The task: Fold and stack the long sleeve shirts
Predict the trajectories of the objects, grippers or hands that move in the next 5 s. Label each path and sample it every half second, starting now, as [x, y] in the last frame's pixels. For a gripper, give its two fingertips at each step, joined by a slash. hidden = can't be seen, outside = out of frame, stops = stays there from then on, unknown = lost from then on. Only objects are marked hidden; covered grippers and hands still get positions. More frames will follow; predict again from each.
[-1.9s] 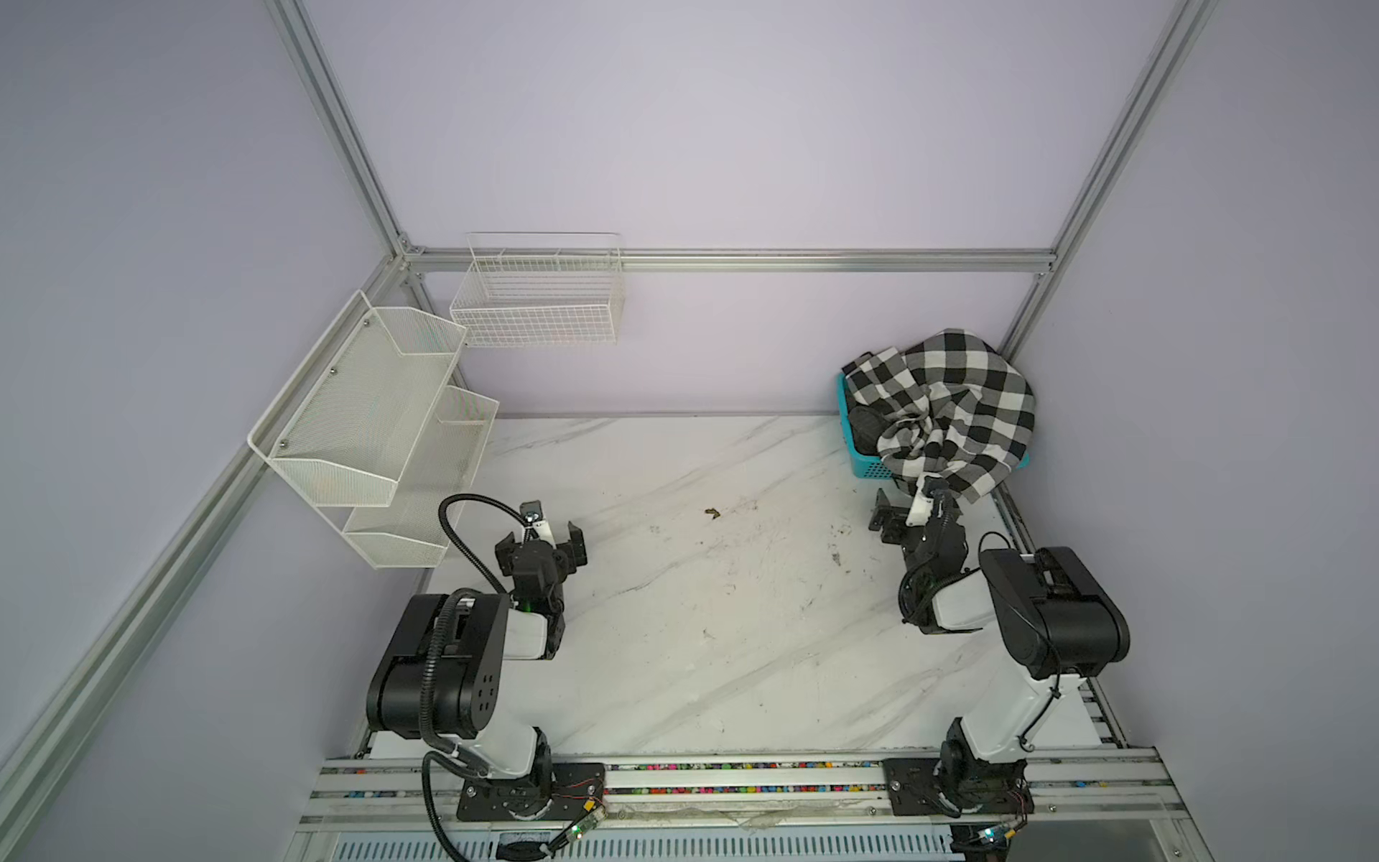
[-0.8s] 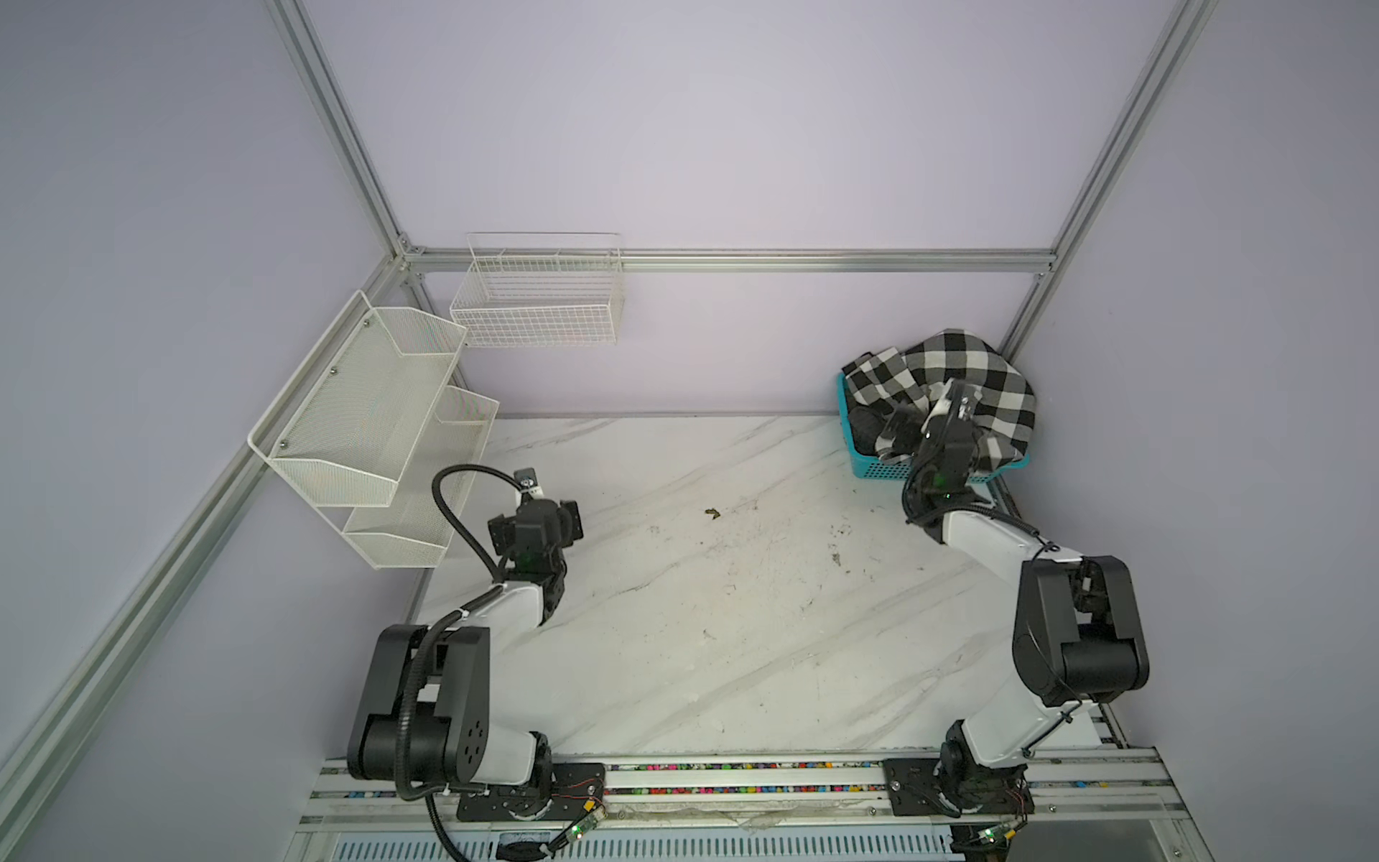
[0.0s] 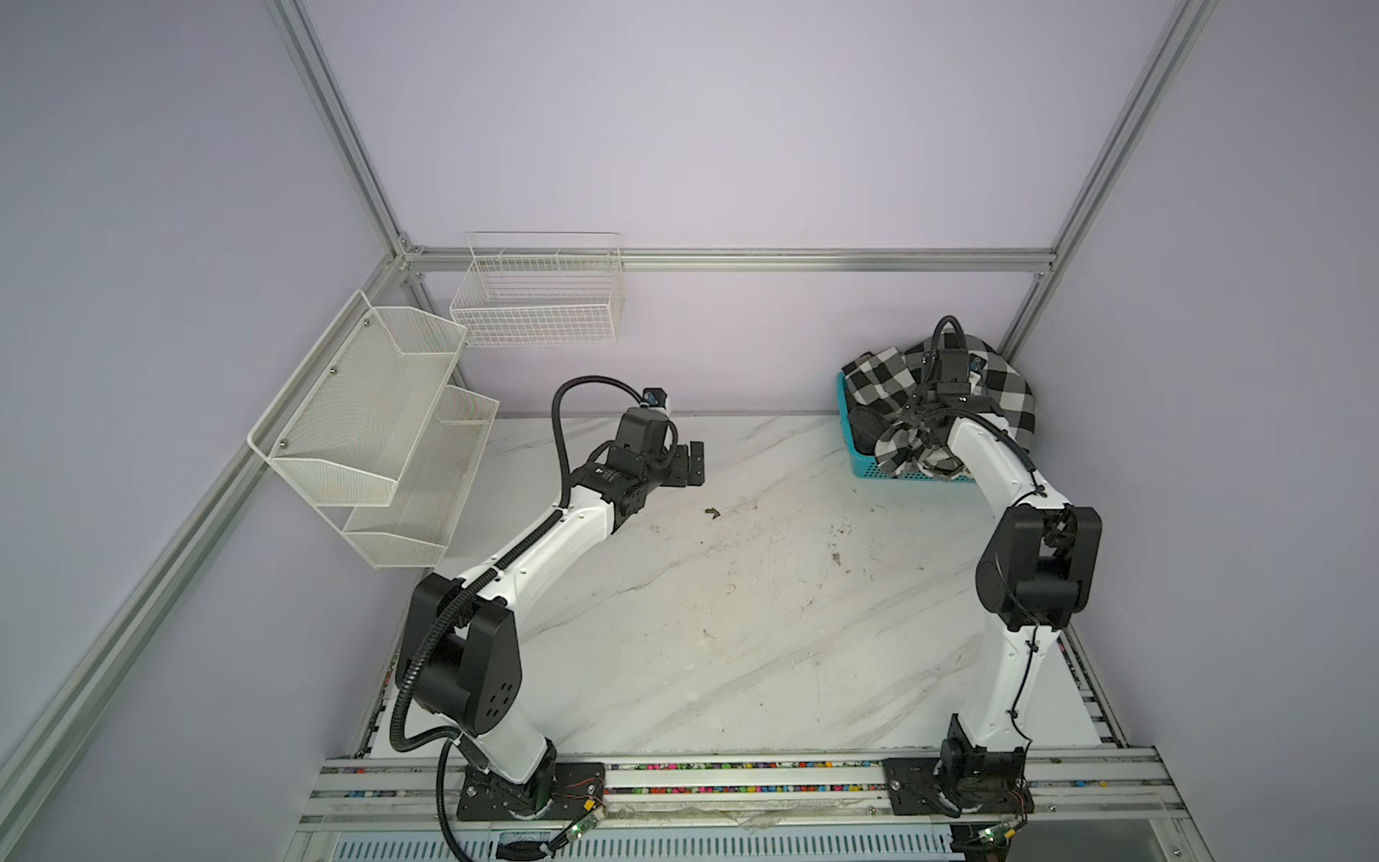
black and white checkered shirt: [942, 403] [901, 372] [748, 466] [674, 625] [681, 629] [689, 616] [677, 532] [666, 509] stops
robot's left gripper: [649, 451]/[700, 453] [642, 464]/[693, 464] [532, 453]/[581, 428] [544, 545]/[593, 517] [623, 633]/[680, 623] [644, 637]/[644, 637] [618, 457]/[618, 457] [586, 468]/[637, 458] [551, 609]/[602, 583] [565, 619]/[603, 597] [581, 581]/[581, 580]
robot's right gripper: [920, 409]/[956, 428] [906, 380]/[906, 380] [682, 346]/[683, 346] [736, 452]/[749, 454] [757, 480]/[792, 487] [764, 494]/[798, 501] [796, 524]/[796, 524] [781, 509]/[815, 515] [777, 520]/[812, 525] [789, 496]/[829, 504] [805, 491]/[835, 499]

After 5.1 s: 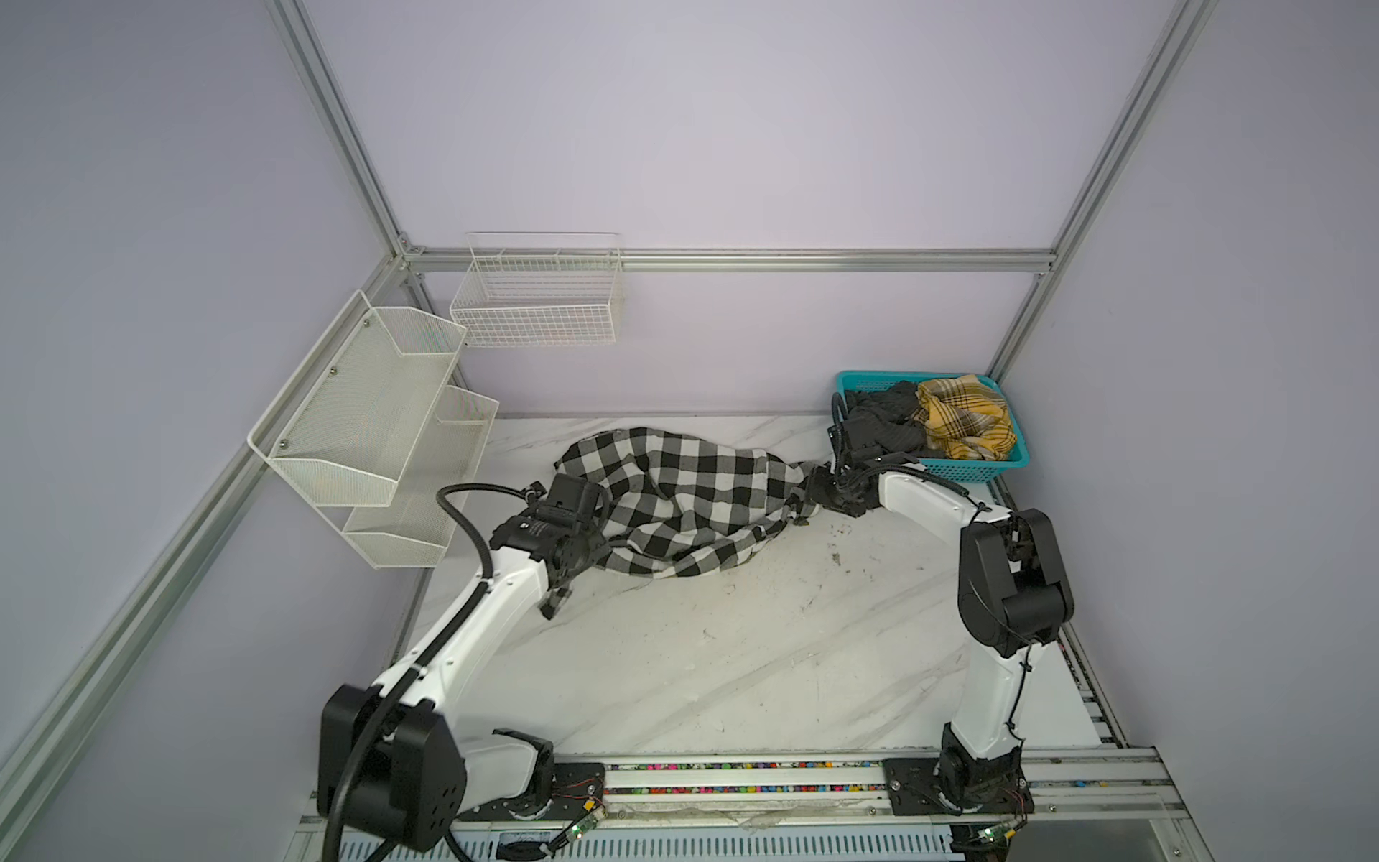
black and white checkered shirt: [670, 502] [673, 487] [689, 496] [697, 506] [696, 504] [696, 504] [696, 504] [696, 504] [692, 485] [668, 392] [678, 433]
robot's left gripper: [580, 553]/[580, 552] [619, 431]/[620, 431] [715, 393]/[723, 390] [633, 454]/[679, 438] [525, 588]/[562, 552] [554, 575]/[579, 542] [561, 545]/[575, 525] [559, 545]/[567, 535] [552, 480]/[553, 480] [494, 342]/[495, 342] [583, 630]/[583, 629]
robot's right gripper: [804, 494]/[831, 501] [797, 492]/[798, 492] [807, 500]/[811, 502] [787, 521]/[824, 524] [751, 583]/[781, 580] [754, 584]/[774, 582] [750, 584]/[780, 582] [765, 589]/[766, 589] [800, 428]/[800, 428] [850, 305]/[850, 305] [855, 574]/[855, 574]

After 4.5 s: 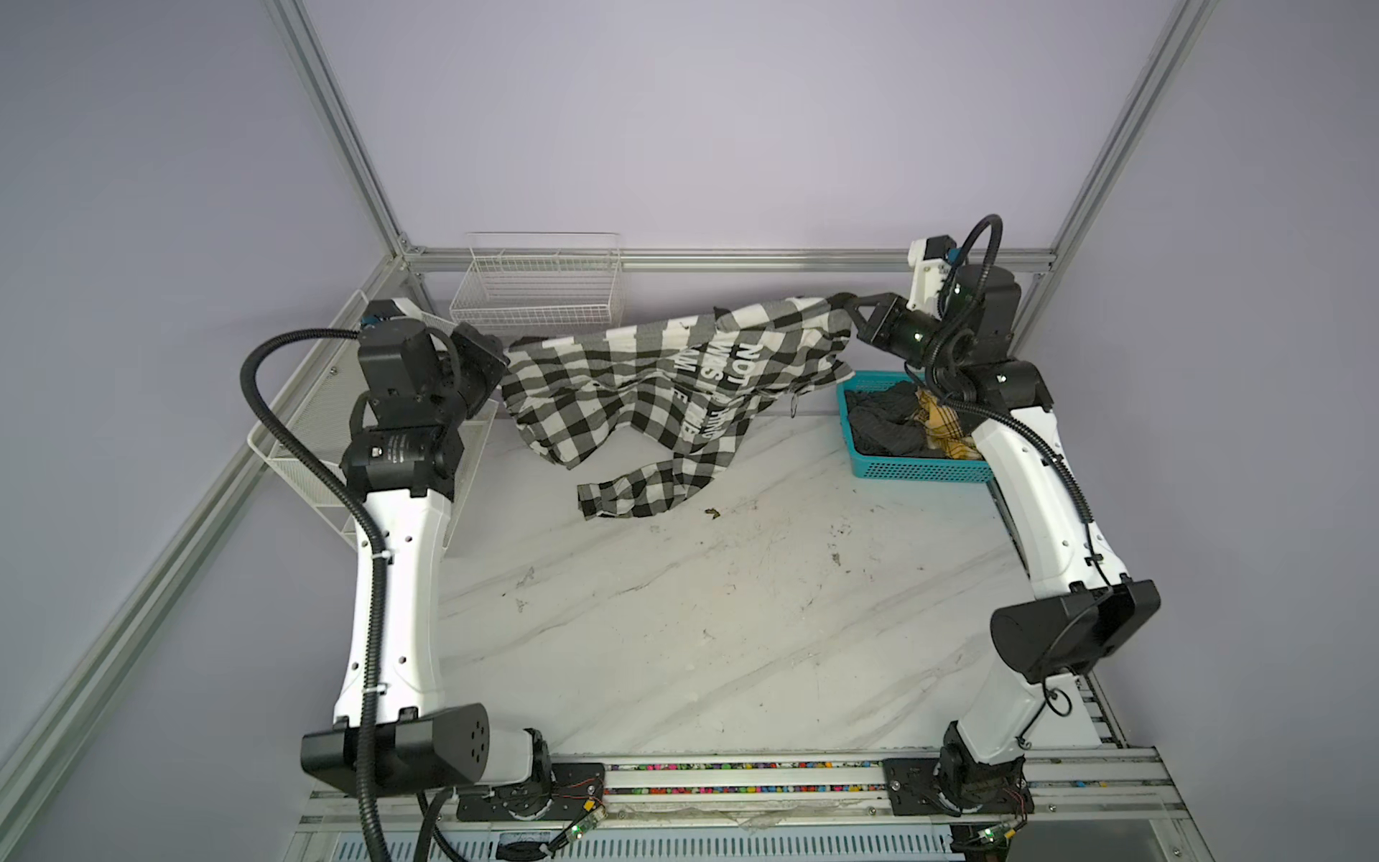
black and white checkered shirt: [668, 392] [678, 433] [688, 474] [698, 515] [698, 515] [698, 515] [699, 522] [701, 539] stops
robot's left gripper: [494, 342]/[495, 342] [583, 630]/[583, 629] [582, 638]/[582, 638] [581, 564]/[581, 563] [565, 577]/[590, 553] [599, 558]/[607, 551] [603, 586]/[604, 585] [586, 618]/[586, 617] [604, 573]/[606, 571] [610, 580]/[611, 580] [609, 585]/[610, 584]
robot's right gripper: [850, 305]/[850, 305] [855, 574]/[855, 574] [855, 560]/[855, 561] [843, 520]/[843, 520] [825, 520]/[843, 530] [808, 521]/[826, 526] [811, 557]/[830, 562] [823, 587]/[843, 592] [744, 491]/[761, 495] [725, 497]/[742, 499] [733, 489]/[733, 489]

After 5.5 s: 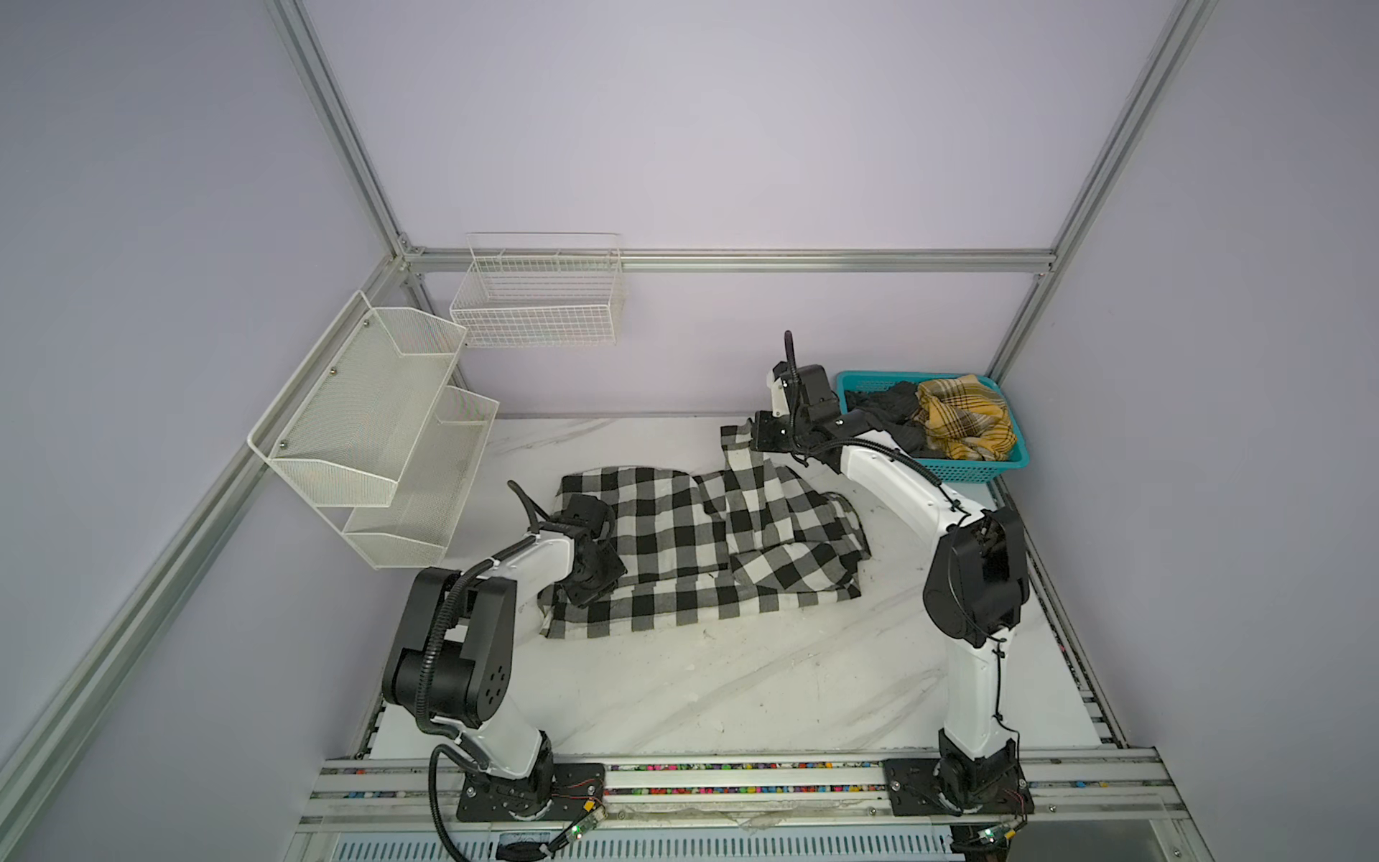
robot's left gripper: [609, 589]/[610, 589] [609, 588]/[610, 588] [636, 557]/[660, 533] [656, 585]/[674, 556] [666, 610]/[686, 580] [676, 580]/[705, 552] [675, 593]/[698, 575] [683, 567]/[683, 567] [640, 553]/[641, 552] [623, 557]/[624, 557] [616, 555]/[617, 555]
robot's right gripper: [752, 432]/[752, 432] [774, 408]/[775, 408] [708, 538]/[708, 538] [677, 576]/[705, 571] [744, 539]/[764, 543] [752, 563]/[772, 567] [767, 569]/[786, 574] [777, 558]/[801, 569] [784, 536]/[808, 558] [805, 554]/[825, 575] [811, 574]/[830, 591]

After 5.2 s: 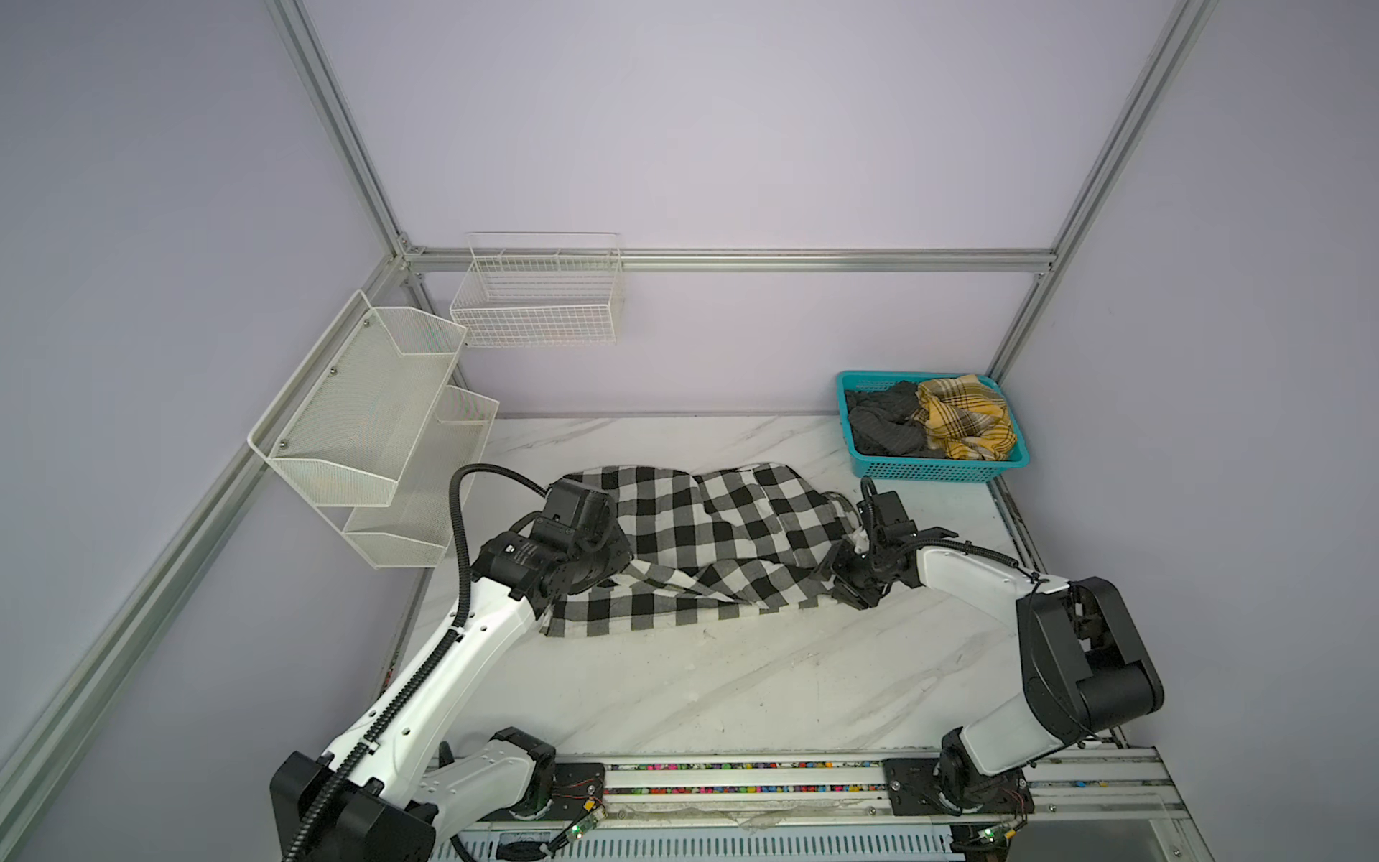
robot's left gripper: [617, 552]/[618, 552] [602, 535]/[603, 535] [591, 514]/[592, 514] [559, 593]/[559, 593] [549, 620]/[571, 599] [566, 613]/[582, 597] [592, 616]/[593, 616] [558, 615]/[585, 588] [547, 483]/[579, 469] [541, 505]/[576, 493] [550, 503]/[572, 494]
robot's right gripper: [812, 576]/[831, 594] [826, 575]/[826, 575] [812, 575]/[812, 575] [800, 582]/[800, 582] [797, 576]/[813, 596] [809, 551]/[817, 558] [793, 594]/[797, 596] [783, 563]/[802, 570] [776, 464]/[806, 473] [767, 481]/[795, 484] [766, 479]/[789, 481]

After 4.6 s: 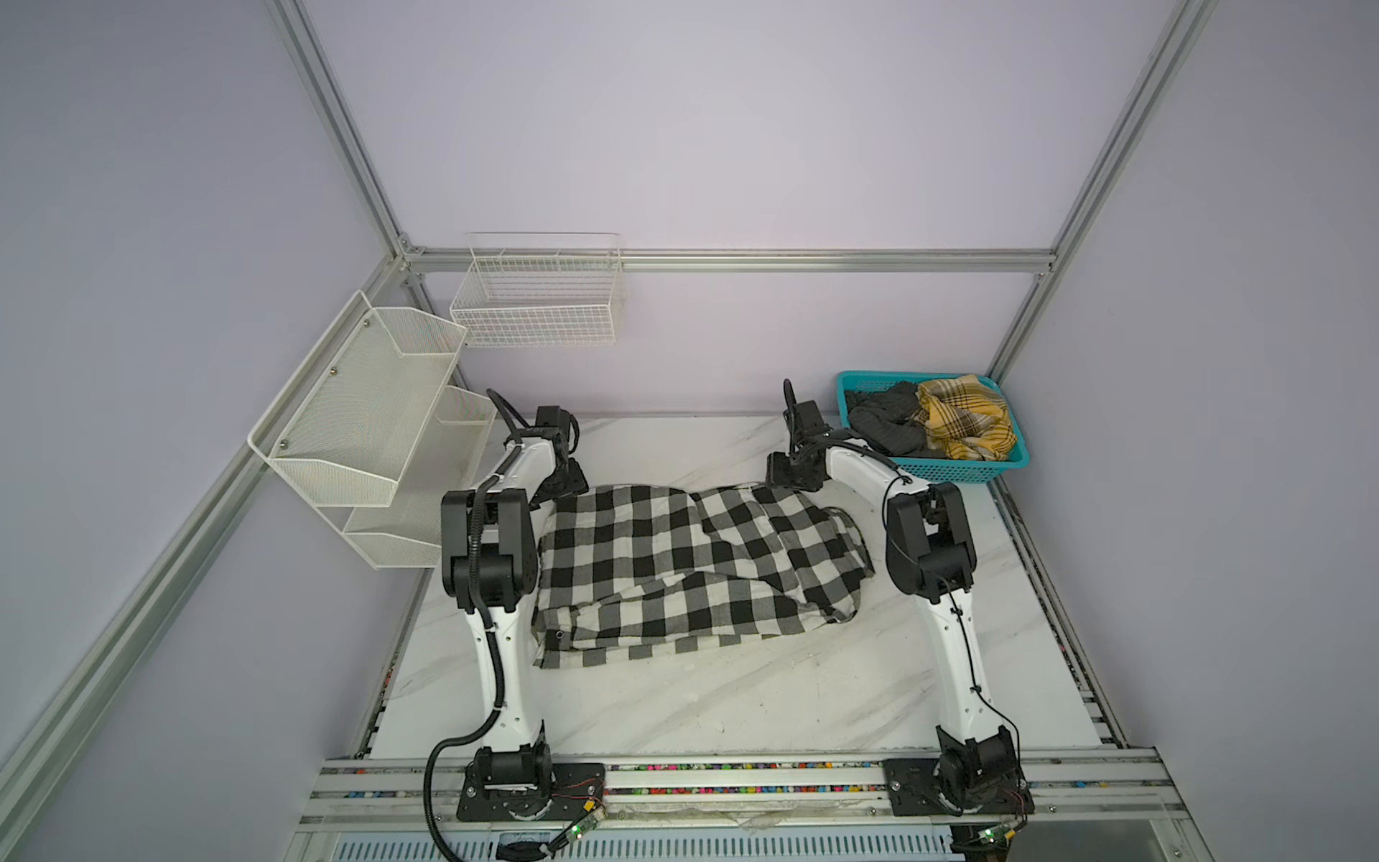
robot's left gripper: [540, 502]/[573, 491] [553, 502]/[571, 494] [563, 492]/[563, 492] [545, 470]/[545, 469] [552, 488]/[552, 487] [547, 483]/[547, 482] [550, 558]/[551, 557] [546, 547]/[546, 546] [545, 558]/[546, 557] [535, 597]/[558, 575] [571, 555]/[578, 549]
robot's right gripper: [767, 479]/[791, 482] [766, 479]/[790, 481] [782, 483]/[782, 483] [802, 467]/[802, 467] [802, 477]/[802, 477] [809, 476]/[810, 477] [819, 535]/[820, 536] [824, 521]/[825, 521] [826, 541]/[827, 541] [814, 539]/[834, 545] [703, 490]/[738, 483]

